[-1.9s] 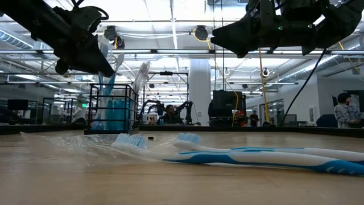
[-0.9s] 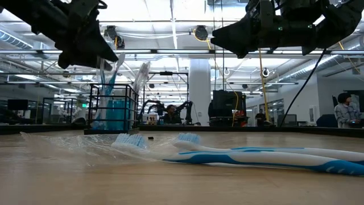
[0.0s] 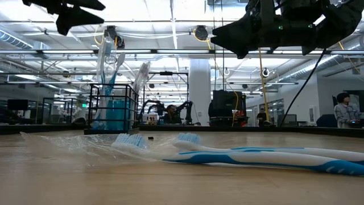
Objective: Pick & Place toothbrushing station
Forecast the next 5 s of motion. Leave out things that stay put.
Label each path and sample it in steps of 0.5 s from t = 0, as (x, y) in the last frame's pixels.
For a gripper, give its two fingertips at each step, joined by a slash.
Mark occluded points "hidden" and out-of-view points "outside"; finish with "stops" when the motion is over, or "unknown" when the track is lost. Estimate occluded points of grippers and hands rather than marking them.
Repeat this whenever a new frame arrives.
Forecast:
blue and white toothbrush: (271, 151) (271, 151) (271, 151) (271, 151) (267, 149) (253, 142) (240, 134) (221, 97) (202, 60) (166, 86) (125, 129)
wrapped blue and white toothbrush: (234, 157) (234, 157) (234, 157) (234, 157) (233, 157) (224, 158) (215, 159) stops
robot's left gripper: (105, 21)/(106, 9) (101, 11)/(104, 2) (104, 13)/(107, 4) (104, 14)/(108, 5) (105, 14)/(108, 5) (105, 14)/(108, 5) (105, 14)/(108, 5) (105, 14)/(108, 5) (121, 2)/outside (150, 18)/(152, 12) (146, 33)/(151, 30)
robot's right gripper: (213, 33)/(212, 40) (221, 13)/(215, 23) (234, 45)/(227, 55) (285, 123)/(263, 120) (300, 168)/(279, 156) (294, 169)/(290, 167) (261, 132)/(260, 132) (238, 96)/(238, 96) (210, 67)/(210, 67) (205, 44)/(205, 44) (189, 94)/(188, 96)

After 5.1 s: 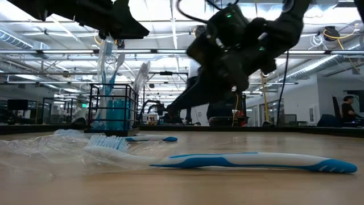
blue and white toothbrush: (117, 137) (117, 137) (119, 137) (157, 110) (188, 81) (195, 43) (199, 20) (199, 21) (198, 22) (186, 20) (157, 27)
robot's left gripper: (144, 35)/(150, 32) (143, 36)/(149, 33) (143, 38)/(149, 35) (143, 39)/(149, 37) (143, 40)/(148, 37) (153, 24)/(157, 16) (179, 7)/outside (185, 3)/outside (188, 1)/outside outside outside
robot's right gripper: (180, 103)/(177, 105) (155, 146)/(151, 143) (174, 166)/(173, 165) (181, 129)/(181, 129) (201, 87)/(201, 87) (201, 38)/(201, 38) (201, 25)/(201, 26) (201, 26)/(201, 27) (201, 27)/(201, 28) (200, 31)/(200, 33) (199, 38)/(199, 44)

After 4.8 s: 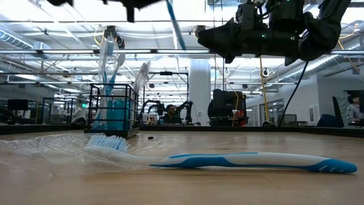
blue and white toothbrush: (173, 19) (131, 38) (119, 50) (121, 61) (124, 73) (126, 84) (127, 88) stops
robot's left gripper: outside (135, 12)/(136, 12) (124, 29)/(125, 28) (129, 55)/(130, 55) (133, 63)/(134, 62) (132, 64)/(135, 62) (131, 61)/(137, 55) (130, 37)/(135, 30) (132, 23)/(136, 15) (133, 24)/(138, 16) (134, 33)/(139, 27)
robot's right gripper: (199, 35)/(199, 41) (199, 43)/(200, 48) (199, 43)/(200, 48) (199, 43)/(200, 48) (199, 43)/(200, 48) (199, 43)/(200, 48) (199, 43)/(200, 48) (199, 42)/(199, 47) (200, 19)/(198, 27) (200, 27)/(196, 36) (222, 115)/(204, 113)

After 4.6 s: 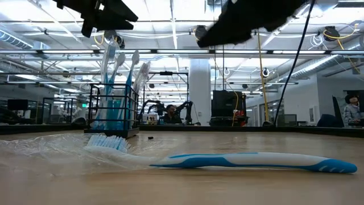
wrapped blue and white toothbrush: (215, 159) (213, 157) (212, 154) (210, 151) (211, 91) (213, 32) (212, 20) stops
robot's left gripper: (134, 26)/(138, 19) (134, 33)/(139, 27) (135, 33)/(140, 26) (135, 32)/(140, 25) (136, 29)/(141, 23) (153, 17)/(156, 10) (193, 18)/(195, 11) (204, 13)/(206, 3) (205, 13)/(207, 3) (209, 6)/outside (210, 0)/outside
robot's right gripper: (205, 32)/(199, 41) (229, 144)/(208, 133) (250, 180)/(240, 172) (234, 153)/(233, 153) (213, 61)/(213, 61) (213, 29)/(213, 29) (210, 28)/(210, 28) stops

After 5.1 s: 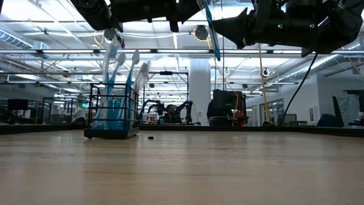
wrapped blue and white toothbrush: (210, 22) (200, 19) (190, 16) (161, 26) (138, 47) (120, 66) (123, 75) (126, 84) stops
robot's left gripper: (210, 0)/outside outside outside outside (130, 17)/(131, 16) (131, 41)/(131, 40) (139, 66)/(139, 66) (139, 70)/(141, 67) (136, 54)/(140, 45) (121, 22)/(122, 8) (96, 7)/outside
robot's right gripper: (210, 26)/(210, 26) (210, 26)/(210, 26) (209, 28)/(210, 33) (209, 31)/(210, 39) (209, 32)/(210, 39) (209, 32)/(210, 39) (209, 32)/(210, 40) (209, 33)/(210, 40) (209, 34)/(210, 41) stops

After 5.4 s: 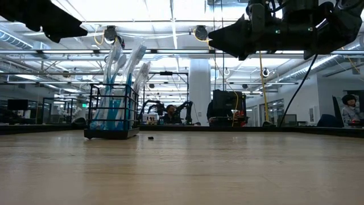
robot's left gripper: (88, 33)/(82, 25) (85, 56)/(78, 47) (85, 57)/(79, 48) (91, 59)/(84, 51) (94, 61)/(88, 54) (92, 58)/(84, 50) (94, 59)/(86, 53) stops
robot's right gripper: (209, 37)/(210, 43) (209, 38)/(210, 45) (209, 39)/(210, 46) (209, 38)/(210, 45) (209, 39)/(210, 47) (209, 42)/(210, 49) (238, 38)/(238, 44) (267, 38)/(265, 46) (277, 41)/(275, 49) (281, 56)/(277, 64) (281, 56)/(277, 65)

